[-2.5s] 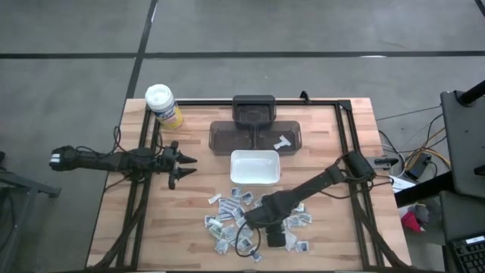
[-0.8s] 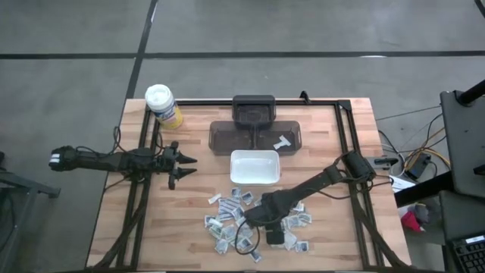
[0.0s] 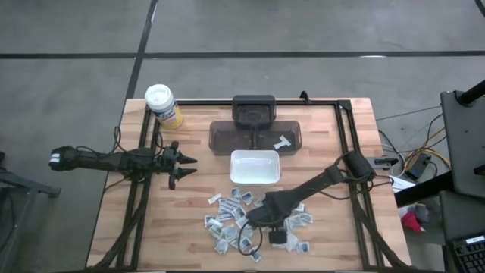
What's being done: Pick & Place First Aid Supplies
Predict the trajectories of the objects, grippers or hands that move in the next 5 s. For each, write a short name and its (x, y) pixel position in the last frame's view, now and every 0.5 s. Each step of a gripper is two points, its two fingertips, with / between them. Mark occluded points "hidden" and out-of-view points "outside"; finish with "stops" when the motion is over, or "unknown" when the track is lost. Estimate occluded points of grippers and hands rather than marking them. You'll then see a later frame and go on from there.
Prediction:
robot's right gripper: (273, 223)/(273, 223) (273, 222)/(273, 222) (272, 214)/(272, 214) (276, 228)/(276, 227) (276, 228)/(272, 224) (274, 229)/(269, 225) (272, 227)/(269, 224) (272, 225)/(272, 225) (277, 225)/(277, 225) (260, 201)/(260, 201) (266, 145)/(266, 144)

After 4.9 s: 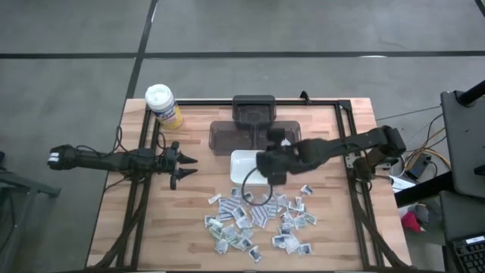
robot's right gripper: (265, 150)/(265, 150) (277, 121)/(277, 121) (281, 126)/(281, 126) (279, 131)/(279, 131) (281, 139)/(281, 139) (280, 140)/(280, 140) (279, 140)/(279, 138) (272, 133)/(272, 129) (269, 151)/(269, 151) (274, 174)/(274, 174) (295, 176)/(295, 176)

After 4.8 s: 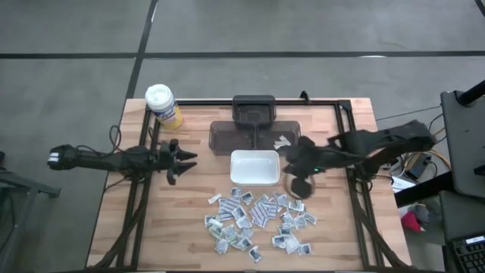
robot's left gripper: (198, 158)/(199, 165) (199, 159)/(197, 167) (211, 167)/(210, 175) (213, 189)/(214, 197) (210, 216)/(212, 224) (209, 221)/(212, 229) (210, 219)/(213, 227) (210, 220)/(214, 228) (212, 223)/(213, 233) (214, 225)/(214, 234) (216, 226)/(216, 236)
robot's right gripper: (285, 172)/(285, 172) (305, 182)/(305, 182) (312, 186)/(312, 186) (316, 184)/(316, 184) (316, 184)/(316, 184) (312, 176)/(312, 176) stops

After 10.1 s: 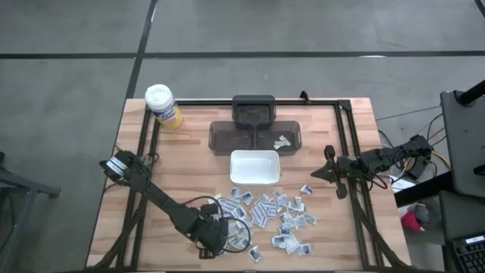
robot's left gripper: (217, 233)/(217, 235) (215, 233)/(215, 239) (219, 229)/(219, 236) (217, 232)/(217, 239) (216, 231)/(216, 238) (214, 229)/(214, 235) (215, 231)/(215, 234) (215, 233)/(215, 233) (216, 234)/(216, 234) (215, 233)/(215, 233) (238, 220)/(238, 220)

